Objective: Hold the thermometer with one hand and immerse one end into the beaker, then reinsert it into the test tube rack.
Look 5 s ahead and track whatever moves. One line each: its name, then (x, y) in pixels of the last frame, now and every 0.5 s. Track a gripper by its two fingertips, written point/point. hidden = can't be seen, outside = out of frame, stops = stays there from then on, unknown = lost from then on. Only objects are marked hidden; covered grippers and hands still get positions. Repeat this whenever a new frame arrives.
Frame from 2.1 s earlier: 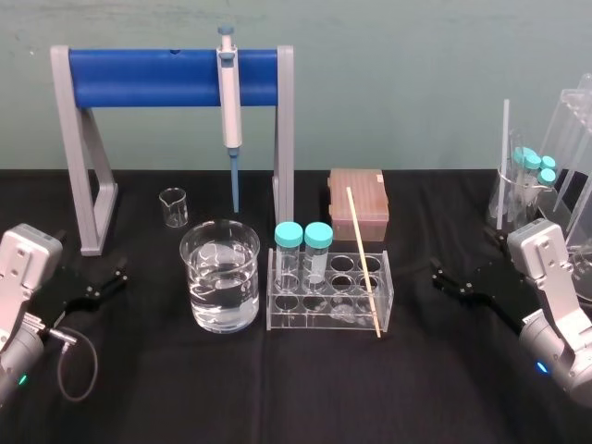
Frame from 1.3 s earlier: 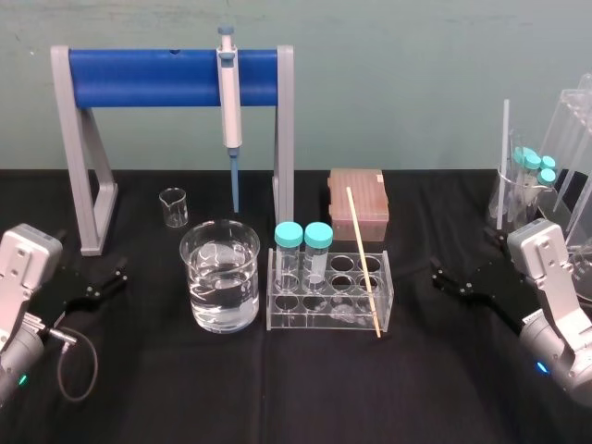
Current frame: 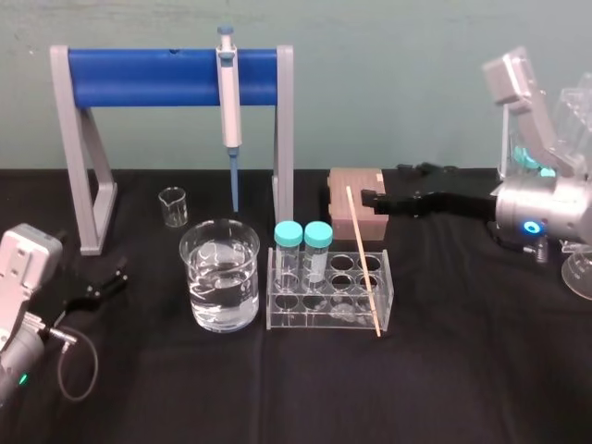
thin wooden stick (thermometer): (364, 262) (364, 262) (364, 262) (364, 262) (364, 262) (364, 262) (364, 261) (364, 251) (371, 226) (387, 164) (342, 97)
robot's right gripper: (359, 195)/(393, 173) (338, 211)/(370, 190) (330, 221)/(361, 201) (328, 222)/(360, 202) (333, 218)/(354, 205) (344, 213)/(350, 210) (347, 212)/(349, 211) (351, 203)/(353, 201) (364, 176)/(366, 175) (388, 116)/(390, 114) (345, 41)/(347, 39)

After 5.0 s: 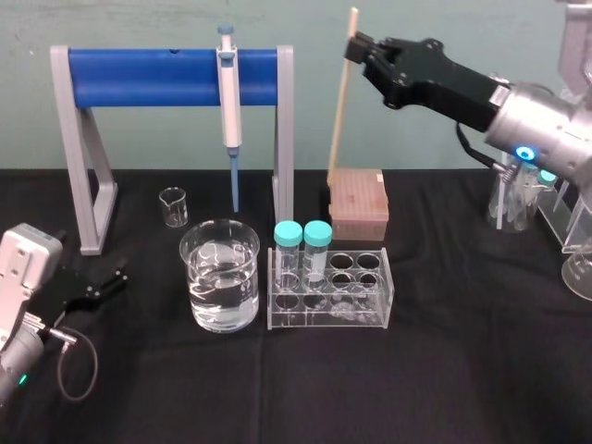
thin wooden stick (thermometer): (342, 97) (276, 91) (242, 116) (225, 150) (215, 175) (210, 188) (208, 198) (207, 202) (209, 205) stops
robot's right gripper: (345, 41)/(347, 39) (270, 42)/(272, 40) (236, 59)/(238, 57) (219, 100)/(221, 98) (204, 128)/(206, 126) (201, 143)/(203, 141) (197, 153)/(199, 151) (195, 156)/(197, 154) (197, 159)/(199, 157) stops

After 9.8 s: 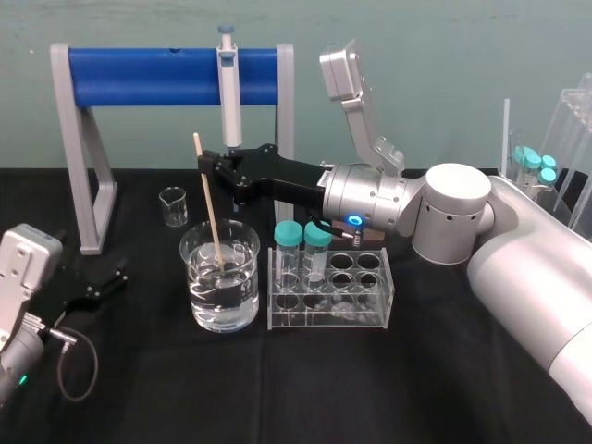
thin wooden stick (thermometer): (209, 206) (211, 197) (219, 151) (264, 127) (361, 148) (387, 178) (390, 199) (381, 209) (374, 222) (370, 233) (367, 242)
robot's right gripper: (197, 161)/(199, 159) (197, 161)/(199, 159) (201, 122)/(203, 120) (253, 60)/(255, 58) (363, 96)/(366, 94) (398, 120)/(401, 118) (395, 149)/(397, 147) (383, 158)/(385, 156) (372, 174)/(374, 172) (371, 187)/(373, 186) (364, 198)/(365, 196)

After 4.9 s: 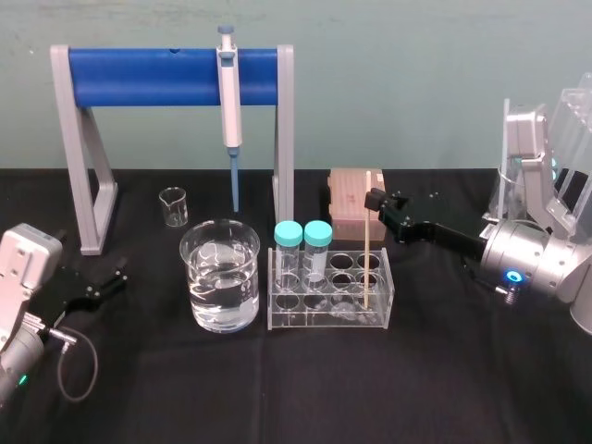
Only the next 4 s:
thin wooden stick (thermometer): (367, 241) (366, 246) (367, 245) (369, 253) (371, 258) stops
robot's right gripper: (365, 196)/(367, 194) (363, 201)/(365, 199) (363, 201)/(365, 199) (354, 204)/(368, 194) (346, 210)/(375, 189) (367, 134)/(408, 115) (418, 139)/(467, 142) (409, 150)/(457, 153) (412, 147)/(460, 151)

